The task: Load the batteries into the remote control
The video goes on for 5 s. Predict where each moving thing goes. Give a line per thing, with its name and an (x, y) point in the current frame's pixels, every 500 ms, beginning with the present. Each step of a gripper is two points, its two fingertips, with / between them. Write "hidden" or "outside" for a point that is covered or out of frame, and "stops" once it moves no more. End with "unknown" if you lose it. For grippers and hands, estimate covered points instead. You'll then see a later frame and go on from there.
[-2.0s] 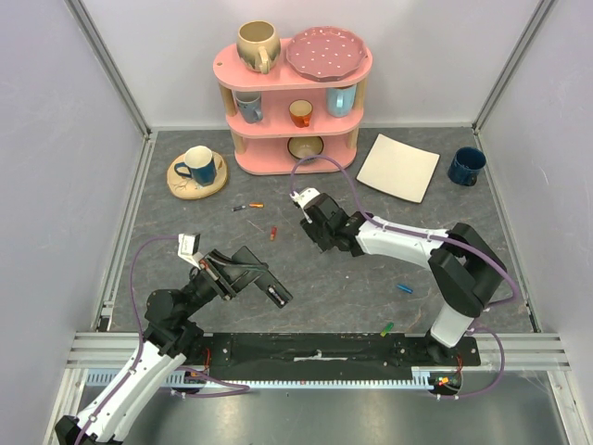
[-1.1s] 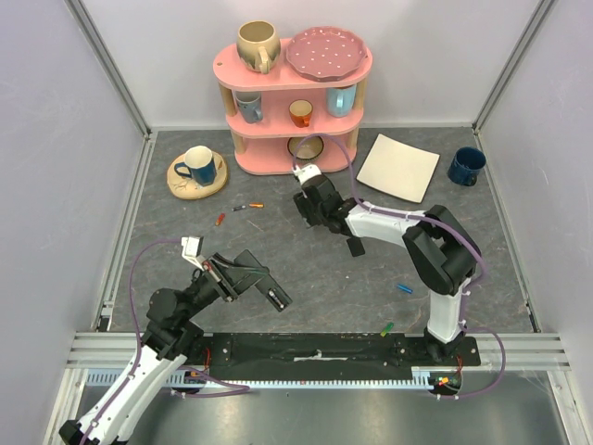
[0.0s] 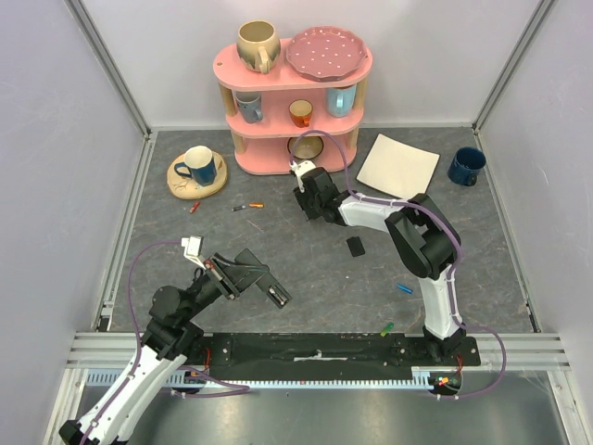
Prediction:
robot's right gripper: (306, 210)/(314, 205) (310, 209)/(310, 209) (313, 221)/(313, 221) (314, 232)/(314, 232) (320, 249)/(320, 249) (318, 255)/(318, 244) (310, 220)/(328, 199) (300, 232)/(326, 229) (313, 246)/(340, 247) (312, 250)/(338, 250) (313, 251)/(332, 251)

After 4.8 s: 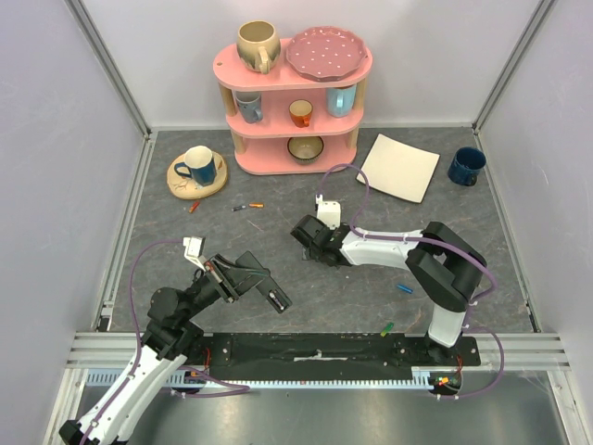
robot's right gripper: (312, 250)/(335, 250) (314, 252)/(329, 252) (317, 250)/(330, 246) (310, 253)/(314, 240) (314, 262)/(316, 250) (313, 262)/(316, 248) (310, 248)/(323, 227) (298, 232)/(322, 232) (310, 249)/(324, 249) (314, 256)/(326, 256) (320, 255)/(323, 255)

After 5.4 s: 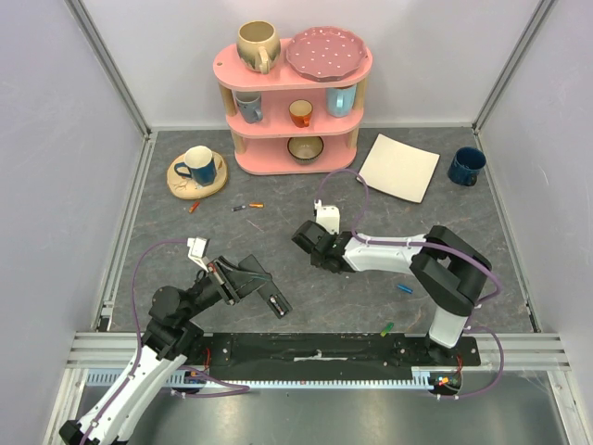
black remote control: (265, 286) (272, 273) (277, 266) (280, 261) stops
blue battery: hidden (329, 242) (322, 252) (310, 269) (298, 274) (293, 273) stops
robot's left gripper: (270, 274)/(270, 274) (274, 260)/(274, 260) (283, 252)/(283, 251) stops
robot's right gripper: (321, 256)/(323, 256) (329, 246)/(330, 246) (328, 255)/(329, 255) (313, 274)/(314, 273) (299, 276)/(300, 275) (297, 273)/(297, 273) (299, 278)/(300, 277) (298, 277)/(299, 276) (298, 277)/(298, 276) (298, 275)/(299, 274) (300, 271)/(300, 271)

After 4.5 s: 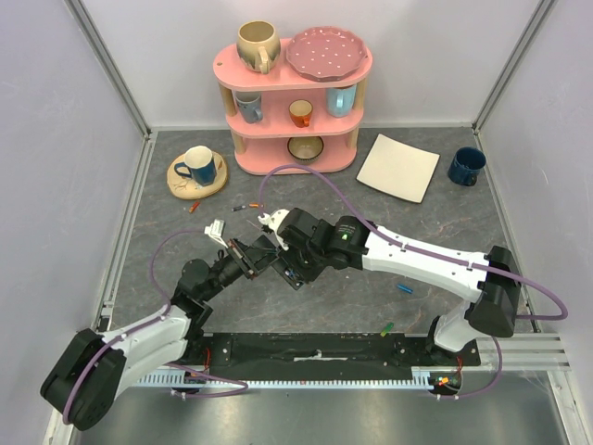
blue battery: (292, 273) (293, 271) (293, 271) (293, 271) (294, 272) (294, 273) (294, 274) (295, 274) hidden (338, 315) (354, 316)
robot's right gripper: (298, 275)/(299, 274) (300, 271)/(300, 271) (300, 271)/(301, 270) (300, 272)/(301, 270) (299, 273)/(302, 270) (299, 274)/(303, 270) (299, 276)/(303, 270) (298, 277)/(304, 270) (298, 277)/(304, 270) (298, 275)/(305, 267) (305, 256)/(315, 247)

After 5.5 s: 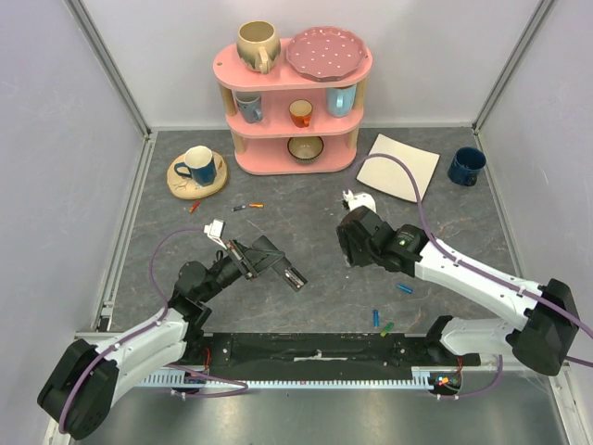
blue battery: (375, 318) (384, 318) (383, 320) (383, 322) (370, 314) (344, 289) (320, 269) (330, 265) (340, 259) hidden hidden
robot's right gripper: (346, 256)/(365, 251) (366, 295)/(383, 293) (374, 307)/(387, 306) (375, 320)/(387, 321) (374, 322)/(375, 322) (349, 291)/(349, 291) (320, 273)/(320, 273) (332, 267)/(332, 267) (340, 259)/(340, 259) (321, 249)/(321, 249) (331, 265)/(331, 265)

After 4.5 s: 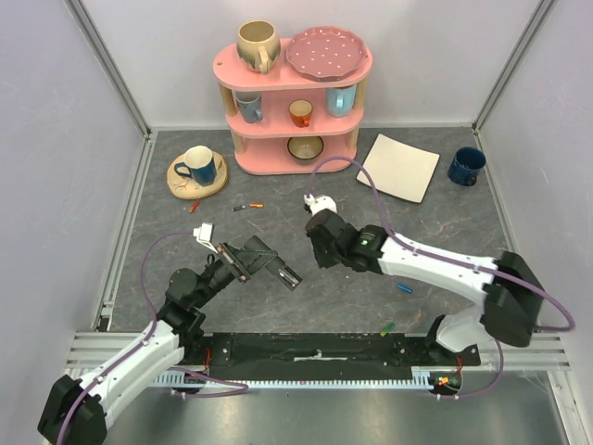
robot's right gripper: (319, 254)/(319, 254) (332, 265)/(332, 265) (335, 265)/(337, 267) (326, 262)/(336, 269) (328, 252)/(345, 245) (327, 273)/(342, 258) (330, 273)/(343, 259) (330, 270)/(342, 258) (330, 267)/(339, 259) (327, 252)/(340, 252) (333, 259)/(344, 266)

